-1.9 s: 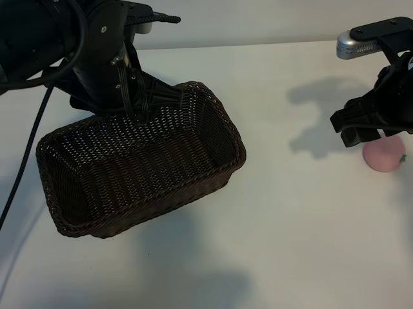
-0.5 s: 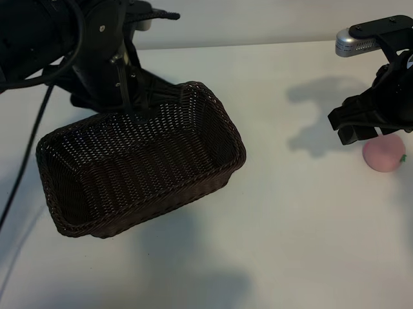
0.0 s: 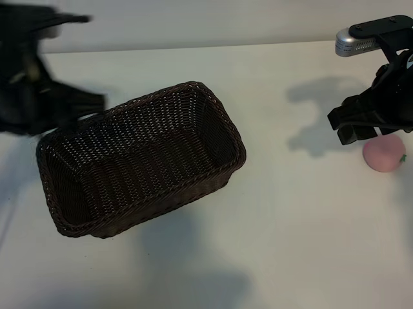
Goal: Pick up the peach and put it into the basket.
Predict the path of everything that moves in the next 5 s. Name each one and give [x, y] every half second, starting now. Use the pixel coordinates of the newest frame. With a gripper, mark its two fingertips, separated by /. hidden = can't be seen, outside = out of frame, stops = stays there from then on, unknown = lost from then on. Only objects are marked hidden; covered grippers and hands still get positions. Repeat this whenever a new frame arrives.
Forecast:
dark brown wicker basket: [141, 160] [141, 160] [141, 160] [141, 160] [143, 159] [145, 158] [153, 167] [155, 167] [178, 162] [186, 132] [194, 115]
left gripper: [61, 133]/[72, 131] [55, 155]/[76, 149] [49, 176]/[80, 168] [43, 197]/[84, 186] [48, 200]/[77, 192] [53, 202]/[70, 197] [55, 197]/[70, 193] [55, 191]/[69, 188] [74, 179]/[87, 176] [82, 163]/[94, 158] [88, 132]/[101, 129]

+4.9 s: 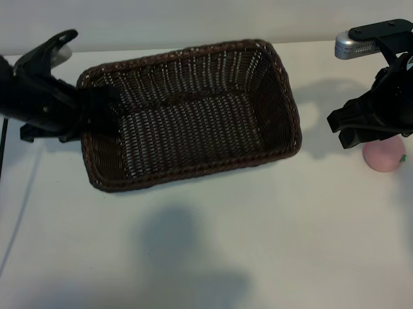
dark brown wicker basket: [189, 115] [218, 114] [233, 119] [235, 125] stops
left gripper: [83, 134]/[96, 131] [117, 121]/[130, 118] [137, 121]/[150, 118] [137, 129]/[155, 124] [116, 121]/[147, 115] [58, 92]/[102, 95] outside outside outside outside outside

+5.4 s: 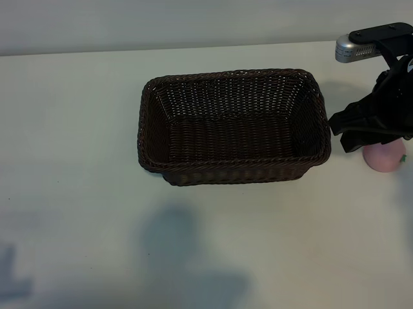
pink peach: [384, 153] [384, 153] [384, 153] [384, 153] [384, 153] [384, 153] [384, 153] [385, 153] [390, 132] [392, 89] [355, 80]
right gripper: [346, 152]/[354, 150] [346, 152]/[353, 150] [345, 151]/[353, 149] [353, 149]/[367, 147] [364, 145]/[386, 143] [375, 141]/[405, 140] [380, 146]/[405, 144] [384, 153]/[398, 150] [392, 132]/[404, 129] [396, 89]/[407, 85] [360, 80]/[371, 75]

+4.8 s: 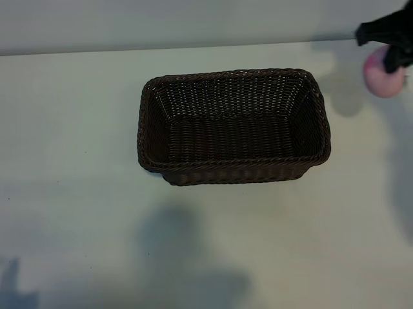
pink peach: [384, 72] [311, 92] [275, 106] [255, 123] [247, 132] [245, 139] stops
right gripper: [389, 72]/[401, 68] [315, 91]/[327, 86] [277, 104]/[288, 99] [256, 121]/[266, 117] [242, 129]/[264, 123] [238, 116]/[273, 107] [285, 74]/[317, 66] [394, 52]/[412, 44] outside outside outside

